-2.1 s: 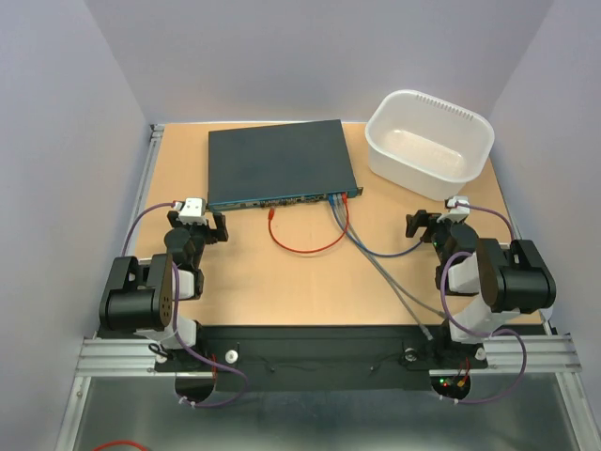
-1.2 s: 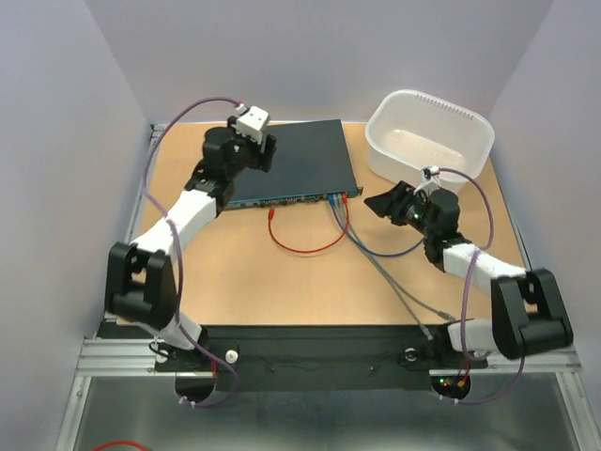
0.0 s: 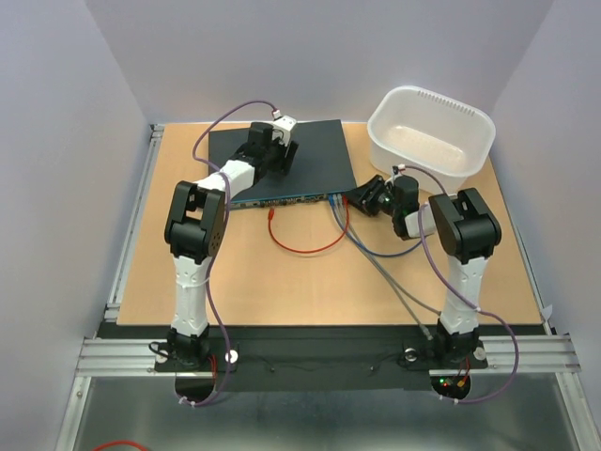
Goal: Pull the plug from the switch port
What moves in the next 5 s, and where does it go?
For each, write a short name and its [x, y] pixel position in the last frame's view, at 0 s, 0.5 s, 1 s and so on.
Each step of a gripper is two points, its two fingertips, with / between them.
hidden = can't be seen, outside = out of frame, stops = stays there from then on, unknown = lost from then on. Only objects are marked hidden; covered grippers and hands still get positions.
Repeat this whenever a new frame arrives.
red cable: [314, 239] [314, 239] [314, 239] [317, 240] [326, 241] [335, 169] [393, 83] [420, 122] [417, 155] stops
robot's left gripper: [274, 155]/[291, 164] [278, 156]/[295, 165] [280, 156]/[297, 165] [280, 158]/[298, 165] [282, 160]/[299, 167] [272, 127]/[292, 137] [262, 124]/[282, 135] [261, 131]/[281, 142] [262, 133]/[284, 144] [267, 149]/[288, 158] [278, 155]/[298, 165]
robot's right gripper: [343, 194]/[347, 200] [343, 195]/[345, 200] [343, 195]/[344, 196] [346, 205]/[346, 207] [356, 196]/[357, 196] [354, 92]/[356, 92] [435, 15]/[437, 16] [450, 70]/[452, 71] [424, 115]/[454, 118] [339, 146]/[364, 145] [337, 191]/[347, 195]

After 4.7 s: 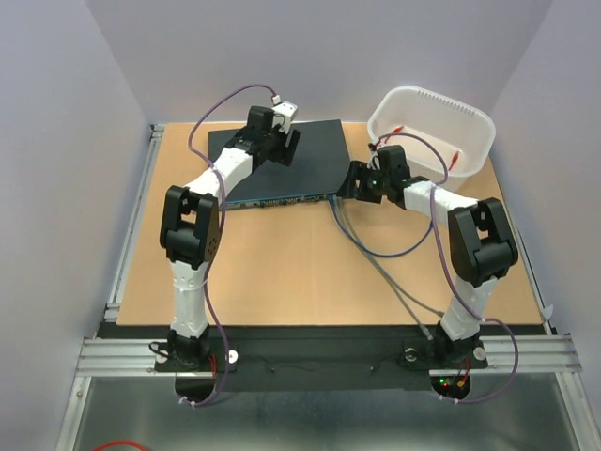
grey cable: [384, 269] [384, 269] [384, 269] [384, 269] [387, 274] [387, 260] [386, 189] [391, 78] [435, 86] [458, 93] [443, 90]
robot's left gripper: [272, 147]/[293, 156] [278, 162]/[298, 171] [278, 165]/[297, 174] stops
robot's right gripper: [337, 193]/[354, 197] [337, 191]/[345, 196] [336, 195]/[340, 198] [339, 195]/[340, 196] [342, 203]/[343, 203] [354, 189]/[355, 190] [375, 98]/[377, 98] outside outside outside outside

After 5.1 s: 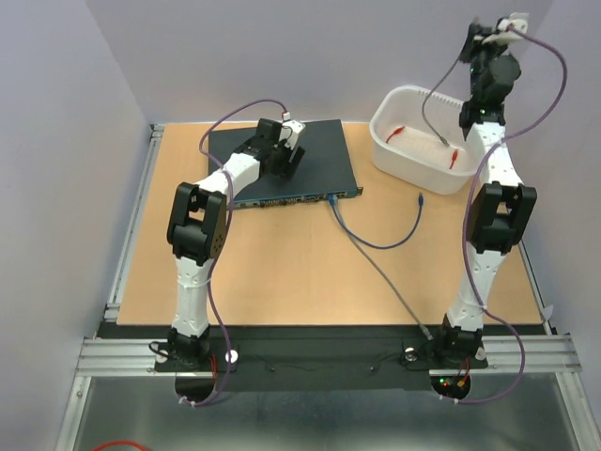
grey cable: [439, 90] [429, 146] [431, 146] [429, 153] [429, 154] [425, 148] [452, 113] [426, 131] [418, 135] stops
robot's right gripper: [472, 23]/[475, 23] [434, 119]/[457, 131] [450, 93]/[480, 104] [435, 84]/[462, 90] [439, 130]/[455, 131] [411, 144]/[418, 143] [464, 79]/[464, 79] [425, 138]/[425, 138] [413, 128]/[441, 127] [439, 86]/[470, 89] [363, 157]/[382, 154]

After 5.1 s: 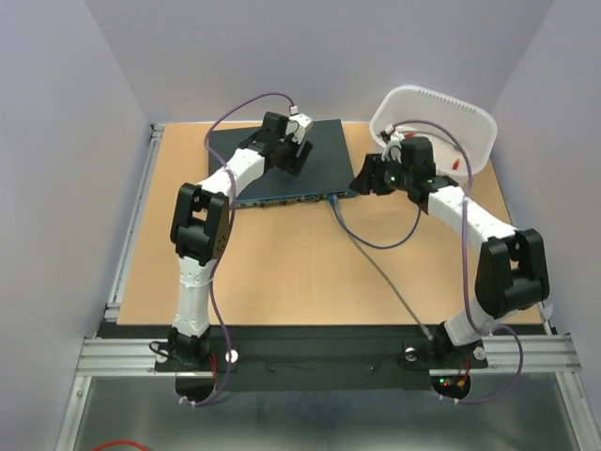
grey cable: [379, 270] [379, 270] [379, 270] [381, 271] [384, 272] [384, 272] [384, 272] [386, 269] [390, 262] [392, 250] [388, 196]
robot's left gripper: [283, 157]/[302, 168] [283, 162]/[302, 173] [283, 163]/[302, 174] [282, 164]/[301, 175] [282, 163]/[301, 174] [302, 168]/[314, 189] [298, 173]/[305, 197] [299, 181]/[305, 203] stops
robot's right gripper: [351, 184]/[364, 183] [336, 203]/[343, 208] [333, 195]/[335, 197] [336, 199]/[336, 200] [339, 204]/[339, 204] [339, 202]/[339, 202] [339, 203]/[340, 203] [339, 204]/[339, 204] [348, 213]/[348, 213] [356, 172]/[357, 172] [375, 109]/[375, 109]

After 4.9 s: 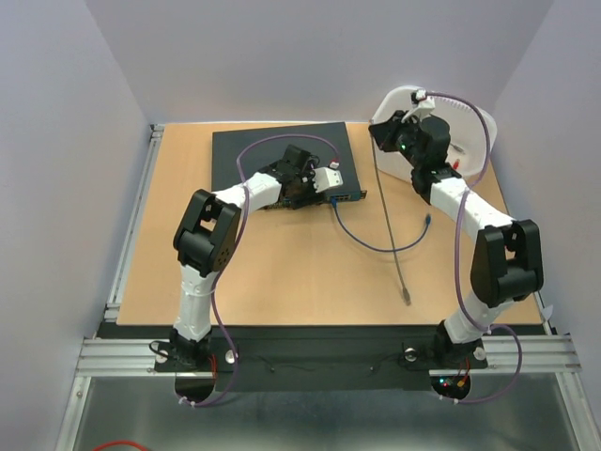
grey cable: [388, 218] [391, 110] [449, 58] hidden [431, 137] [439, 148] [428, 146] [425, 155] stops
robot's right gripper: [373, 125]/[373, 125] [405, 30]/[406, 30] outside [427, 66]/[436, 61] [431, 81]/[466, 72] [454, 113]/[480, 124] [433, 93]/[455, 104] [455, 64]/[481, 73] [377, 158]/[395, 154] [340, 211]/[345, 215] [332, 198]/[338, 203]

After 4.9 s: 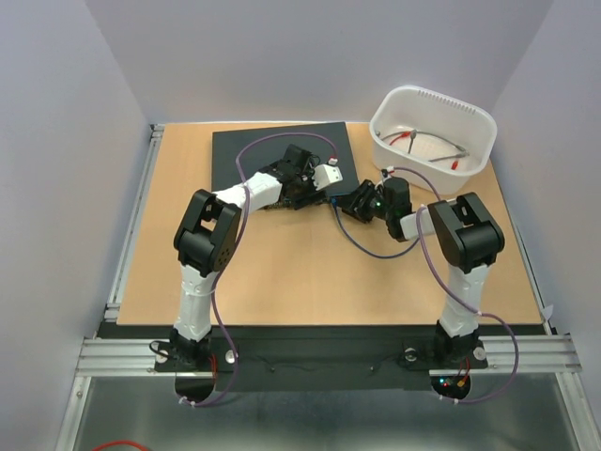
blue cable: [380, 244] [380, 244] [380, 249] [384, 252] [374, 208] [445, 142] [464, 125] [448, 108] [432, 111] [412, 133] [412, 133]
robot's left gripper: [298, 181]/[305, 201] [298, 180]/[305, 200] [297, 180]/[305, 199] [297, 178]/[305, 197] [297, 178]/[306, 197] [295, 178]/[305, 197] [294, 178]/[304, 197] [294, 178]/[304, 196] [294, 178]/[304, 197] [286, 168]/[301, 191] [214, 155]/[242, 172]
robot's right gripper: [334, 203]/[340, 209] [332, 197]/[334, 200] [333, 198]/[334, 199] [338, 222]/[339, 222] [336, 153]/[337, 153] outside [463, 36]/[464, 36] outside [420, 82]/[441, 84] [445, 83]/[474, 93] [428, 186]/[451, 203]

